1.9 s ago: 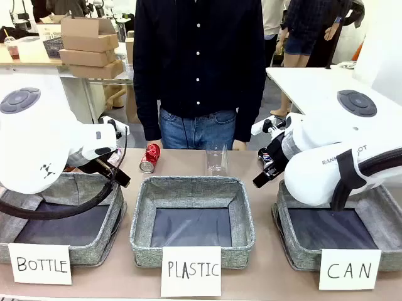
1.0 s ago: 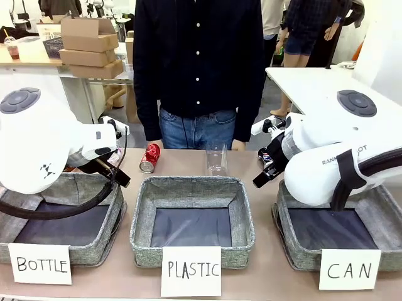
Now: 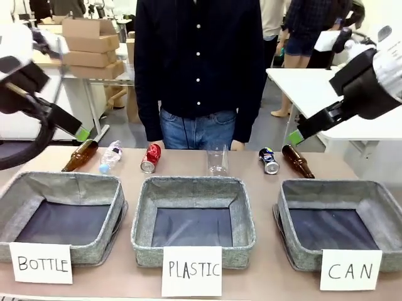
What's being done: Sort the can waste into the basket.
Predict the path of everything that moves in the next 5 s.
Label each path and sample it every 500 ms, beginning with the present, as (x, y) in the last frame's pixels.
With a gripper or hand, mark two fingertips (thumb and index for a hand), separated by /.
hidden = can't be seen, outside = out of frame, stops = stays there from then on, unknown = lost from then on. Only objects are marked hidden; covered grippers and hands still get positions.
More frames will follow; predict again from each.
large clear plastic bottle: (217, 162) (217, 162) (217, 162) (217, 162) (218, 162) (209, 122) (200, 82) (193, 123) (192, 221) (193, 221) (195, 220)
hand on the left: (163, 150)/(156, 156) (163, 150)/(156, 156) (161, 150)/(155, 156) (160, 149)/(154, 155) (159, 148)/(153, 154) (158, 148)/(152, 155) (157, 149)/(151, 155) (155, 149)/(149, 154) (152, 148)/(146, 154) (149, 150)/(143, 155) (148, 150)/(141, 156)
hand on the right: (231, 150)/(236, 156) (231, 150)/(236, 156) (230, 150)/(235, 156) (217, 112)/(216, 123) (204, 154)/(223, 157) (208, 112)/(208, 125) (211, 70)/(193, 92) (201, 110)/(191, 133) (191, 197)/(207, 211) (211, 170)/(221, 178) (223, 149)/(229, 152)
robot's left gripper: (80, 136)/(54, 123) (78, 136)/(71, 131) outside/(13, 103) outside outside outside outside (23, 129)/(42, 139) (15, 128)/(37, 140) (34, 122)/(52, 133) (159, 111)/(146, 116)
robot's right gripper: (319, 126)/(292, 136) (319, 121)/(302, 114) (384, 112)/outside (390, 115)/outside (394, 114)/outside stops

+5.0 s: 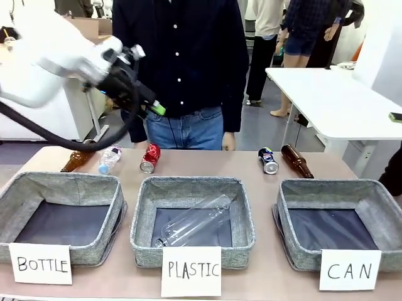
red soda can: (150, 158) (150, 158) (150, 158) (150, 158) (149, 158) (147, 158) (131, 154) (105, 149) (79, 144) (148, 142) (295, 155)
brown glass bottle: (297, 161) (297, 161) (297, 161) (297, 161) (276, 131) (222, 56) (199, 24) (196, 21) (193, 18) stops
hand on the left: (148, 150)/(141, 156) (147, 150)/(141, 155) (149, 149)/(143, 155) outside outside outside outside outside (158, 149)/(153, 156) stops
hand on the right: (223, 149)/(229, 152) (220, 149)/(226, 154) (227, 150)/(234, 155) (264, 156)/(279, 159) (269, 128)/(282, 134) (226, 49)/(222, 66) (206, 15)/(196, 37) (202, 11)/(193, 33) (198, 8)/(189, 29) stops
robot's left gripper: (159, 111)/(146, 116) (157, 136)/(138, 136) (159, 149)/(139, 150) (159, 159)/(138, 158) (153, 162)/(147, 162) (151, 162)/(150, 162) (151, 155)/(140, 155) (110, 134)/(100, 133) (87, 148)/(83, 146) (146, 148)/(145, 143) (309, 168)/(311, 155)
robot's right gripper: (393, 114)/outside (393, 114)/outside (393, 114)/outside (393, 114)/outside (393, 114)/outside (393, 114)/outside (393, 114)/outside (393, 114)/outside (393, 114)/outside (397, 119)/outside outside

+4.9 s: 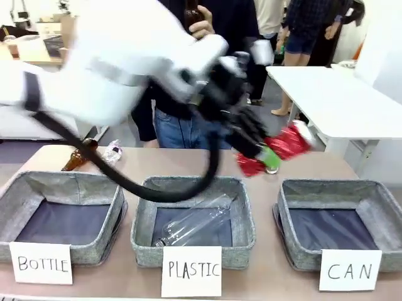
red soda can: (275, 149) (372, 180) (344, 191) (336, 219) (334, 233) stops
brown glass bottle: (194, 17) (195, 17) (195, 19) (196, 19) (196, 20) (197, 20) (194, 17) (190, 11) (146, 93) (101, 174) (75, 223)
hand on the left: (158, 149)/(153, 155) (158, 149)/(153, 155) outside (160, 150)/(155, 156) (161, 150)/(155, 156) (162, 147)/(156, 154) (173, 94)/(173, 100) (190, 9)/(200, 14) (150, 93)/(142, 94) (110, 178)/(84, 175) (84, 211)/(46, 217)
hand on the right: (199, 6)/(190, 28) (200, 6)/(190, 29) (201, 8)/(192, 30) (201, 8)/(192, 30) (201, 9)/(192, 30) (202, 9)/(193, 31) (200, 6)/(192, 25) (197, 0)/(190, 16) (208, 56)/(206, 67) (219, 113)/(222, 119) (225, 147)/(230, 150)
robot's left gripper: (278, 164)/(280, 153) (372, 197)/(372, 181) (346, 204)/(344, 189) (345, 195)/(342, 176) (340, 197)/(337, 172) (275, 182)/(269, 168) (129, 121)/(130, 127) (59, 101)/(65, 123) (74, 107)/(78, 125) stops
robot's right gripper: outside outside outside outside outside outside (367, 137)/(368, 101) (313, 119)/(317, 80) (321, 119)/(325, 81) (321, 120)/(325, 81) (316, 119)/(309, 88)

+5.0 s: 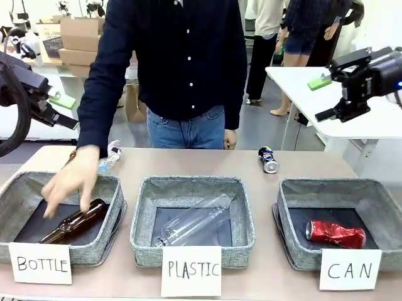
small water bottle with blue cap: (110, 157) (110, 157) (110, 157) (111, 157) (121, 156) (137, 155) (153, 154) (157, 175) (158, 203) (160, 224) (160, 224)
dark Pepsi can: (268, 160) (268, 160) (268, 160) (268, 160) (268, 160) (268, 160) (269, 160) (276, 153) (285, 145) (299, 144) (333, 171)
hand on the left: (84, 211)/(46, 217) (129, 166)/(115, 173) (149, 148)/(143, 153) (134, 153)/(118, 154) (133, 154)/(110, 155) (150, 151)/(124, 155) (167, 148)/(138, 154) (167, 148)/(144, 154) (162, 149)/(149, 155) (157, 149)/(152, 155) (156, 148)/(150, 154)
hand on the right: (225, 147)/(230, 150) (218, 148)/(224, 152) (216, 149)/(222, 153) (219, 149)/(225, 154) (222, 149)/(227, 154) (223, 149)/(229, 154) (224, 149)/(230, 154) (222, 149)/(228, 154) (220, 149)/(226, 153) (218, 149)/(223, 153) (217, 150)/(222, 154)
robot's right gripper: (316, 119)/(309, 88) (296, 128)/(273, 122) (292, 135)/(269, 131) (280, 143)/(259, 139) (277, 154)/(256, 151) (280, 157)/(258, 157) (276, 160)/(260, 160) (272, 162)/(265, 163) (270, 159)/(270, 159) (295, 154)/(295, 154) (340, 197)/(340, 197)

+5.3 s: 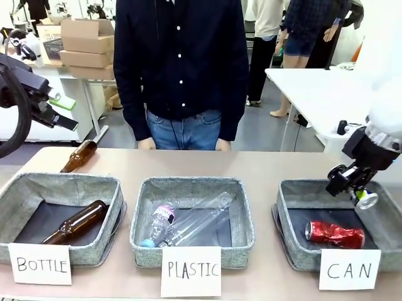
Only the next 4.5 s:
dark Pepsi can: (354, 187) (353, 195) (349, 203) (346, 211) (344, 216) stops
brown glass bottle: (79, 157) (79, 157) (110, 107) (148, 45) (140, 54) (46, 187) (51, 211) (53, 220) stops
hand on the left: (155, 148)/(149, 154) (102, 156)/(82, 155) (118, 106)/(104, 106) (150, 40)/(148, 44) (134, 56)/(137, 70) (61, 168)/(37, 171) (87, 141)/(63, 134) (135, 122)/(126, 130) (152, 149)/(145, 155) (151, 150)/(145, 156)
hand on the right: (216, 150)/(222, 154) (223, 150)/(229, 155) (223, 150)/(228, 155) (221, 150)/(227, 156) (220, 150)/(226, 156) (221, 149)/(227, 155) (222, 149)/(228, 154) (220, 149)/(226, 154) (220, 149)/(226, 152) (224, 149)/(230, 152)
robot's right gripper: (338, 197)/(337, 197) (341, 196)/(332, 198) (348, 192)/(329, 197) (342, 190)/(322, 190) (330, 158)/(331, 134) (334, 152)/(342, 125) stops

